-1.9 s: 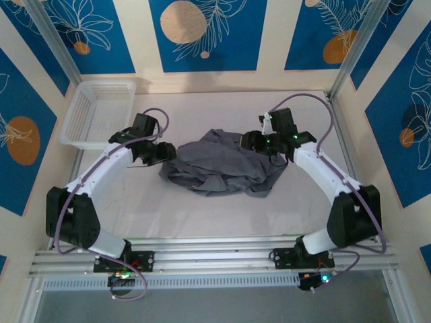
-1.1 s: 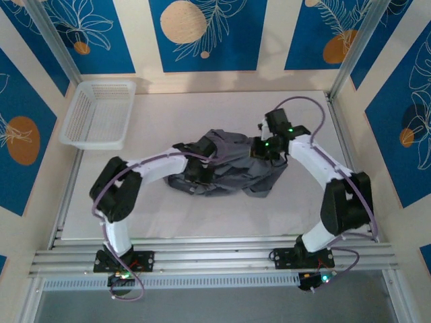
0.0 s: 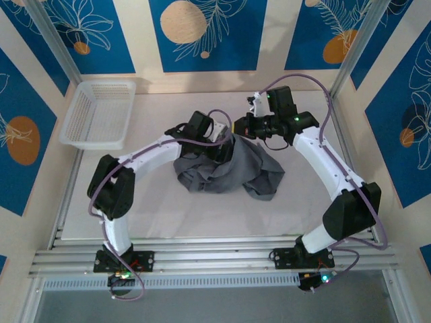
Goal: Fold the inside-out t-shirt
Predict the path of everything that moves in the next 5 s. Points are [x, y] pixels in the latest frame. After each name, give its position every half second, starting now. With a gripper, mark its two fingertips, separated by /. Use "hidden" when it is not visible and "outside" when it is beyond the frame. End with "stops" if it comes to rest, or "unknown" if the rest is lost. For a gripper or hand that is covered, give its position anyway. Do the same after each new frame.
robot's left gripper: [215, 149]/[230, 155] [230, 140]/[230, 140] [228, 147]/[228, 147] [225, 150]/[225, 149] [208, 148]/[209, 148] [179, 153]/[189, 154] [204, 165]/[217, 167] [220, 154]/[220, 154] [224, 144]/[225, 144] [224, 147]/[224, 147] [203, 147]/[206, 146]
robot's right gripper: [232, 130]/[232, 130] [256, 138]/[256, 138] [245, 151]/[256, 148] [234, 158]/[238, 155] [226, 156]/[226, 156] [226, 155]/[227, 155] [225, 155]/[225, 155] [238, 150]/[238, 150] [239, 153]/[248, 151] [230, 156]/[237, 150] [228, 155]/[228, 155]

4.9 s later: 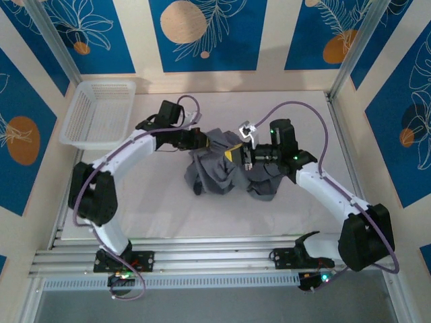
robot's left gripper: [206, 144]/[207, 143] [185, 147]/[196, 146] [219, 165]/[231, 165] [226, 157]/[226, 157] [223, 149]/[223, 149] [222, 153]/[222, 153] [222, 155]/[222, 155] [220, 156]/[220, 156] [220, 156]/[220, 156] [220, 156]/[220, 156] [197, 158]/[197, 158]
robot's right gripper: [226, 153]/[227, 153] [233, 150]/[233, 150] [234, 148]/[234, 148] [245, 154]/[245, 154] [246, 156]/[251, 159] [232, 163]/[247, 148] [227, 175]/[236, 161] [232, 159]/[239, 147] [225, 163]/[228, 155] [223, 166]/[226, 161] [226, 162]/[226, 161]

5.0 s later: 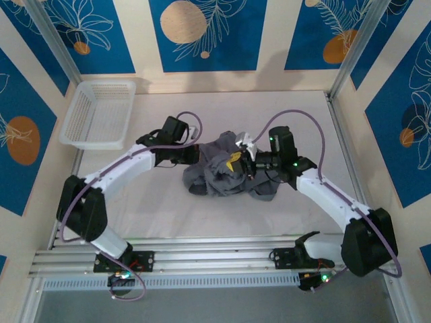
robot's left gripper: [197, 157]/[197, 157] [193, 152]/[201, 153] [217, 161]/[229, 162] [215, 155]/[216, 155] [218, 156]/[227, 158] [225, 154]/[225, 154] [226, 154]/[226, 154] [226, 154]/[226, 154] [226, 154]/[226, 154] [224, 155]/[224, 155] [211, 154]/[215, 153]
robot's right gripper: [226, 162]/[227, 162] [227, 142]/[227, 142] [227, 149]/[227, 149] [234, 149]/[235, 149] [233, 149]/[233, 149] [235, 152]/[240, 153] [252, 159]/[256, 158] [235, 165]/[239, 169] [235, 159]/[242, 166] [237, 158]/[237, 158] [242, 142]/[242, 142]

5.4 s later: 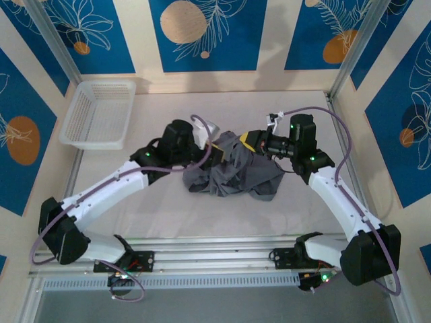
robot's left gripper: [216, 148]/[222, 152] [226, 156]/[233, 162] [224, 150]/[224, 151] [227, 146]/[228, 146] [227, 147]/[228, 147] stops
robot's right gripper: [241, 138]/[241, 138] [240, 139]/[240, 139] [240, 141]/[240, 141] [250, 145]/[256, 147] [225, 156]/[237, 144] [240, 144]/[249, 137] [230, 161]/[237, 152] [234, 154]/[236, 151] [243, 149]/[246, 147] [236, 159]/[244, 152] [234, 150]/[241, 144]

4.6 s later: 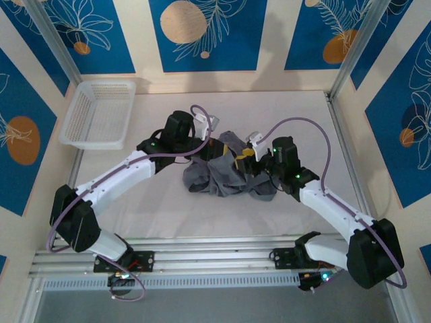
grey t-shirt: [232, 168] [232, 168] [232, 168] [232, 168] [232, 168] [232, 168] [233, 168] [235, 170] [240, 175] [240, 175] [230, 166]
robot's left gripper: [227, 149]/[227, 149] [227, 149]/[227, 149] [227, 150]/[227, 150] [227, 150]/[227, 150] [227, 150]/[227, 150] [221, 148]/[221, 148] [217, 145]/[218, 145] [274, 159]/[274, 160] [190, 130]/[207, 131] [187, 163]/[202, 157] [192, 148]/[192, 148]
robot's right gripper: [237, 158]/[243, 152] [230, 151]/[237, 144] [230, 148]/[236, 144] [240, 158]/[246, 155] [245, 161]/[251, 160] [255, 161]/[260, 161] [256, 165]/[258, 166] [285, 133]/[292, 137] [238, 139]/[247, 139] [200, 173]/[212, 168] [216, 169]/[216, 169]

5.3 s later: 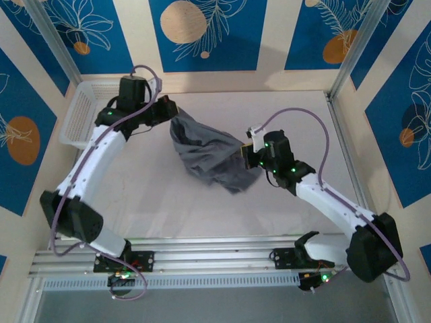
grey t-shirt: [215, 153] [184, 153] [180, 151] [181, 150] [187, 151] [187, 153] [193, 156] [201, 159] [204, 163] [206, 167] [204, 170]
robot's left gripper: [176, 110]/[177, 110] [191, 135]/[191, 135] [200, 140]/[200, 140] [181, 129]/[181, 129] [197, 134]/[198, 134] [201, 137]/[201, 137] [189, 134]/[195, 134] [192, 168]/[209, 169] [204, 156]/[204, 156] [209, 157]/[209, 157] [209, 159]/[210, 159]
robot's right gripper: [244, 147]/[244, 147] [238, 180]/[246, 178] [194, 161]/[206, 155] [209, 179]/[211, 178] [237, 168]/[245, 169] [204, 155]/[213, 148] [217, 146]/[218, 146] [217, 148]/[217, 148] [234, 143]/[234, 144] [238, 149]/[245, 148] [219, 165]/[229, 152]

